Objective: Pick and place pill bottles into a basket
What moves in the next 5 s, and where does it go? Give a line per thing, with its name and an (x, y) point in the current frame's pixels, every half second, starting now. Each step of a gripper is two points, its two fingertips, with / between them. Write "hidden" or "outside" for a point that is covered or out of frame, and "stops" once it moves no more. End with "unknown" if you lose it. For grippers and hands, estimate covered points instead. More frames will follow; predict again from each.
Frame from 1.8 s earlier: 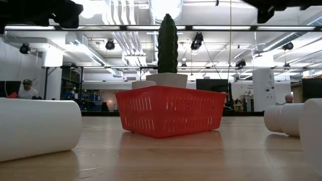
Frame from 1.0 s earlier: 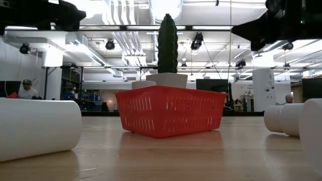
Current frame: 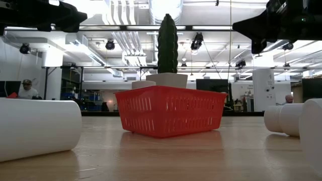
robot's left gripper: (85, 15)/(71, 12) (88, 29)/(74, 28) (97, 33)/(81, 30) (97, 39)/(78, 35) (86, 38)/(63, 29) (74, 47)/(51, 28) (56, 61)/(37, 41) (42, 87)/(30, 76) (31, 99)/(23, 94) (28, 108)/(18, 108) (30, 118)/(19, 120)
robot's right gripper: (231, 27)/(231, 27) (231, 35)/(231, 35) (231, 35)/(231, 35) (232, 40)/(232, 40) (232, 45)/(232, 45) (232, 45)/(232, 45) (232, 45)/(232, 45) (233, 48)/(233, 48) (233, 52)/(233, 52) stops

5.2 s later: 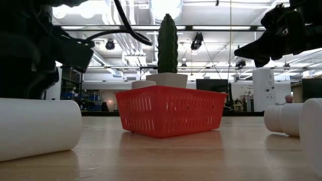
white pill bottle: hidden hidden hidden hidden (69, 25) (76, 17) (73, 16) (71, 10) (70, 7) (71, 6) (71, 3)
robot's left gripper: (27, 128)/(13, 133) (28, 125)/(13, 130) (24, 128)/(13, 132) (39, 88)/(28, 82) (74, 36)/(63, 22) (78, 36)/(66, 24) (75, 36)/(62, 24) (75, 29)/(62, 16) (74, 26)/(61, 13) (76, 25)/(63, 12) (75, 20)/(62, 7)
robot's right gripper: (234, 53)/(234, 53) (234, 57)/(234, 57) (234, 57)/(234, 57) (234, 57)/(234, 57) (240, 19)/(239, 19) outside outside outside/(163, 3) outside (158, 7)/(156, 1) (155, 2)/outside

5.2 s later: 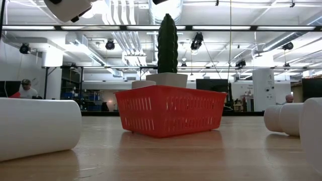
white pill bottle: (70, 2) (69, 1) (68, 1) (67, 1) (66, 1) (66, 1) (73, 0) (79, 0) (80, 0) (76, 0) (77, 0)
robot's left gripper: (75, 18)/(62, 5) (75, 14)/outside (74, 12)/outside (73, 11)/outside (72, 12)/outside (72, 12)/outside (77, 9)/outside (89, 5)/outside (88, 4)/outside (87, 5)/outside (93, 5)/outside
robot's right gripper: (155, 2)/outside outside outside outside outside outside outside outside outside outside outside

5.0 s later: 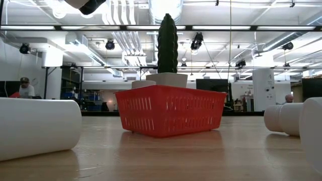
white pill bottle: (77, 0) (82, 2) (95, 15) (120, 31) (145, 35) (163, 26) (174, 43) (173, 50) (169, 71) (168, 76) (168, 83)
robot's left gripper: (93, 5)/outside (82, 19)/(64, 2) (63, 31)/(45, 17) (53, 57)/(35, 45) (50, 55)/(33, 43) (48, 60)/(29, 49) stops
robot's right gripper: outside outside (103, 4)/(103, 1) (126, 41)/(126, 39) (151, 23)/(150, 25) (166, 16)/(165, 22) (179, 32)/(177, 38) (177, 41)/(174, 46) (172, 62)/(170, 66) (170, 65)/(168, 69) (171, 74)/(169, 77)

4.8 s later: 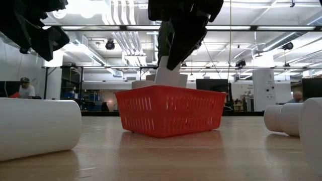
white pill bottle: (168, 80) (168, 90) (168, 94) (166, 95) (163, 101) (159, 104) (156, 106) stops
red plastic basket: (170, 111) (170, 111) (170, 111) (169, 111) (165, 111) (162, 111) stops
robot's left gripper: (50, 58)/(31, 48) (50, 58)/(30, 48) (50, 58)/(31, 48) (50, 58)/(31, 48) (50, 58)/(31, 48) (50, 58)/(30, 48) (50, 58)/(30, 48) (50, 58)/(30, 48) (53, 55)/(33, 45) (68, 44)/(49, 36) (76, 37)/(57, 30)
robot's right gripper: (170, 69)/(168, 73) (170, 78)/(169, 81) (168, 83)/(167, 86) (167, 84)/(166, 88) (168, 95)/(166, 98) (164, 94)/(162, 97) (161, 92)/(160, 97) (152, 78)/(151, 86) (166, 68)/(163, 75) (184, 54)/(180, 56) (209, 50)/(207, 53)

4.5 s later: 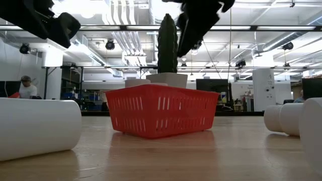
robot's left gripper: (68, 44)/(49, 37) (75, 38)/(56, 30) (82, 35)/(66, 30) (96, 47)/(82, 49) (107, 54)/(97, 58) (106, 48)/(93, 46) (101, 46)/(84, 43) (100, 46)/(82, 44) (102, 46)/(88, 45) (101, 49)/(87, 49) (100, 51)/(86, 52)
robot's right gripper: (182, 55)/(178, 58) (209, 51)/(207, 54) (217, 56)/(214, 61) (209, 53)/(207, 56) (209, 51)/(207, 54) (208, 51)/(207, 54) (208, 51)/(207, 54) (208, 50)/(207, 54) (205, 51)/(204, 53) (193, 49)/(190, 47) (181, 63)/(177, 58)

